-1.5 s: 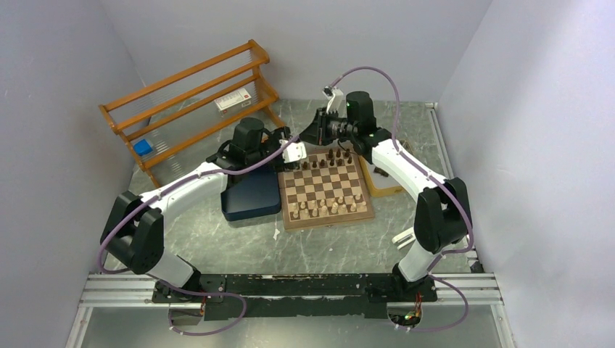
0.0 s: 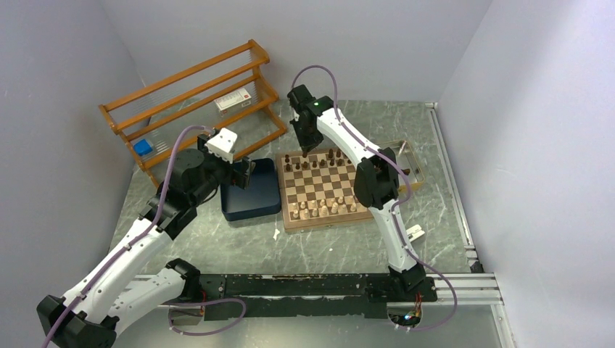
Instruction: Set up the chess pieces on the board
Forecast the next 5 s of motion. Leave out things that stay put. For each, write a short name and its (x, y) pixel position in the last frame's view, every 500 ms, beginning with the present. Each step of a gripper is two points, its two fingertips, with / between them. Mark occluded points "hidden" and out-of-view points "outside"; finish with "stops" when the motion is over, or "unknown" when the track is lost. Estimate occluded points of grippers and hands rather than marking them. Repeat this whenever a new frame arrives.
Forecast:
robot's right gripper: (305, 151)/(308, 150) (305, 154)/(307, 153) (304, 153)/(306, 152) (302, 152)/(304, 151) (302, 152)/(304, 151) (304, 153)/(306, 152) (301, 154)/(306, 152) (299, 151)/(306, 149) (313, 136)/(326, 134) (309, 144)/(321, 142) (302, 148)/(309, 147)

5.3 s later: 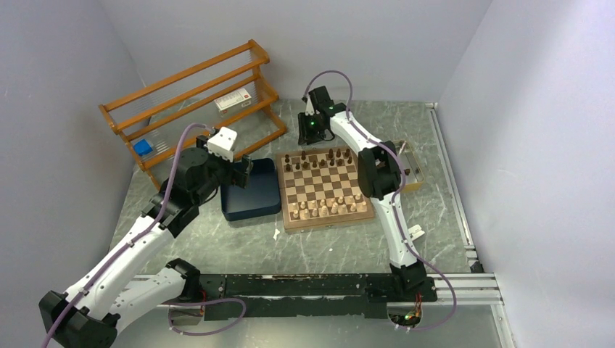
dark chess knight: hidden (380, 166) (380, 166) (380, 166) (380, 167) hidden hidden (316, 151) (312, 149) stops
robot's left gripper: (224, 150)/(251, 163) (226, 152)/(254, 164) (228, 153)/(256, 165) (228, 153)/(256, 165) (227, 153)/(255, 165) (233, 159)/(260, 169) (257, 151)/(278, 157) (285, 143)/(298, 144) (300, 144)/(308, 145) (308, 146)/(311, 146) (310, 148)/(311, 148)
robot's right gripper: (300, 143)/(307, 143) (358, 113)/(368, 115) (379, 150)/(387, 152) (380, 156)/(387, 159) (381, 162)/(385, 164) (387, 153)/(391, 154) (358, 137)/(362, 137) (317, 146)/(320, 143) (309, 149)/(312, 145) stops

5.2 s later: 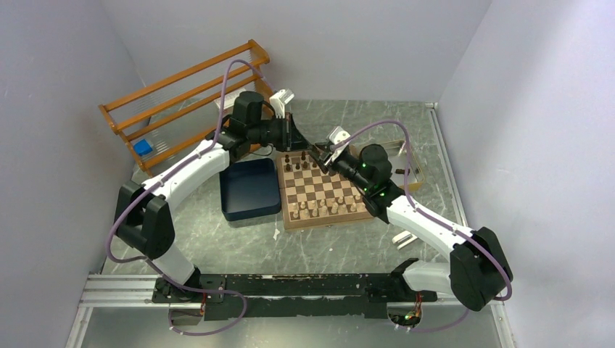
dark chess knight: (311, 149) (305, 139) hidden hidden hidden hidden hidden (295, 158) stops
robot's left gripper: (312, 148)/(312, 148) (304, 137)/(304, 137) (294, 130)/(295, 130) (299, 144)/(300, 144) (298, 148)/(298, 148) (297, 151)/(298, 151) stops
robot's right gripper: (308, 151)/(314, 144) (328, 151)/(354, 143) (358, 151)/(385, 159) (364, 157)/(389, 168) stops

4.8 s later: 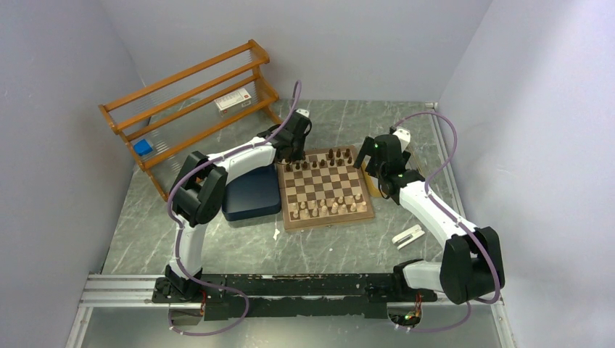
robot's left gripper: (296, 153)/(300, 154) (296, 154)/(298, 155) (296, 154)/(299, 155) (293, 151)/(302, 153) (282, 130)/(305, 137) (259, 160)/(285, 169) (255, 159)/(281, 169) (252, 157)/(279, 168) (251, 158)/(277, 168) (264, 152)/(289, 162) (301, 116)/(322, 127)
robot's right gripper: (360, 158)/(385, 168) (360, 158)/(385, 168) (360, 159)/(385, 169) (360, 160)/(385, 169) (376, 161)/(394, 169) (382, 146)/(389, 157) (383, 160)/(386, 171) (382, 166)/(384, 174) (384, 168)/(385, 172) (385, 153)/(389, 156) (334, 154)/(338, 153)

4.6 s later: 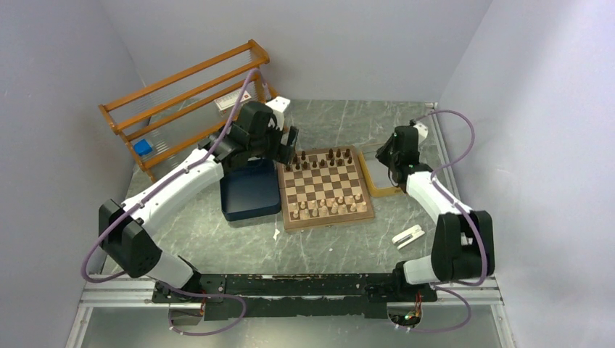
tall dark chess piece: hidden hidden (315, 149) (315, 149) (316, 150) (317, 149) (318, 163) (323, 171) stops
robot's left gripper: (271, 143)/(295, 153) (307, 116)/(326, 127) (310, 129)/(324, 137) (313, 136)/(323, 141) (313, 138)/(322, 143) (316, 140)/(320, 142) (317, 137)/(320, 138) (289, 142)/(297, 144) (259, 154)/(271, 158) (247, 155)/(261, 159) (247, 156)/(260, 160)
robot's right gripper: (379, 151)/(383, 153) (325, 158)/(328, 156) (312, 156)/(316, 152) (313, 156)/(316, 153) (313, 156)/(316, 152) (313, 156)/(317, 152) (315, 167)/(328, 157) (326, 161)/(337, 156) (317, 165)/(322, 159) (324, 174)/(326, 168) (325, 174)/(327, 167)

